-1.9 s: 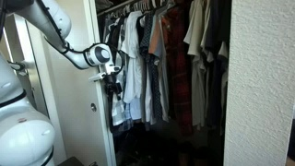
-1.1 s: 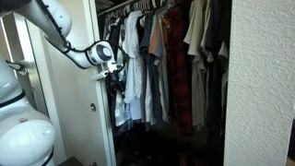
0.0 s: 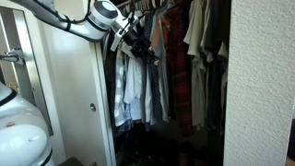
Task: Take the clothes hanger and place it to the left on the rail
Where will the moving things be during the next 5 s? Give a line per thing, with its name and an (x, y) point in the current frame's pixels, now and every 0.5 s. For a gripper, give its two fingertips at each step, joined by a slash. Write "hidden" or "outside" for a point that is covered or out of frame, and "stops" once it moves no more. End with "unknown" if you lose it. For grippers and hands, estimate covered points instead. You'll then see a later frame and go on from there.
gripper: (153, 54)/(146, 61) (169, 37)/(159, 46) (171, 25)/(160, 33) (171, 15)/(159, 23) (172, 7)/(161, 15) outside/(163, 9) (179, 3)/(167, 12) (180, 10)/(168, 18) (178, 15)/(172, 19) (176, 18)/(174, 18) (176, 18)/(175, 19)

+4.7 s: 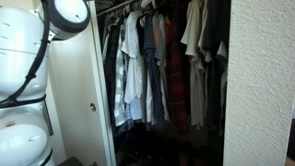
black clothes hanger: (178, 6) (178, 6) (177, 6) (177, 6) (176, 6) (173, 6) (169, 7) (163, 8) (158, 9) (153, 12) (150, 16)
gripper: (175, 18)/(174, 19) (176, 18)/(175, 19) (176, 16)/(175, 17) (176, 16)/(175, 17) (174, 16)/(173, 17) (172, 16)/(171, 16) (168, 15)/(167, 16) (162, 16)/(161, 17) (152, 17)/(151, 18) (142, 22)/(141, 23) (132, 29)/(131, 30)

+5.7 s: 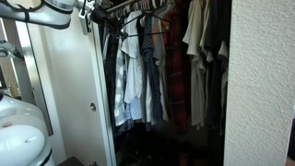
black clothes hanger: (146, 22) (143, 19) (140, 14) (134, 7) (132, 7) (130, 6) (130, 7) (133, 9) (138, 11) (143, 11) (145, 10)
gripper: (128, 36)/(127, 37) (127, 35)/(126, 36) (116, 26)/(116, 27) (103, 13)/(103, 14) (100, 11)/(99, 12) (103, 15)/(102, 15) (109, 17)/(109, 17) (120, 19)/(119, 20) (130, 23)/(129, 24) (136, 26)/(135, 26) (142, 25)/(141, 25)

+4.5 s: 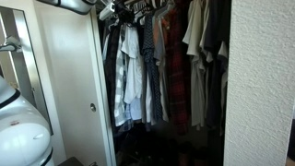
black clothes hanger: (143, 11) (145, 10) (146, 11) (147, 11) (148, 12) (149, 12) (149, 12) (149, 12) (149, 12) (149, 14) (148, 15)
gripper: (137, 26)/(136, 26) (142, 25)/(141, 25) (146, 26)/(145, 26) (148, 24)/(147, 24) (152, 25)/(151, 25) (154, 27)/(153, 27) (154, 27)/(153, 28) (154, 28)/(153, 29) (154, 29)/(153, 30) (156, 29)/(151, 31) (152, 23)/(144, 27)

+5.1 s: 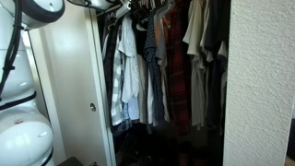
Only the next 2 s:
gripper: (151, 22)/(142, 26) (138, 12)/(130, 17) (126, 5)/(118, 11) (117, 0)/(109, 7) outside/(106, 7)

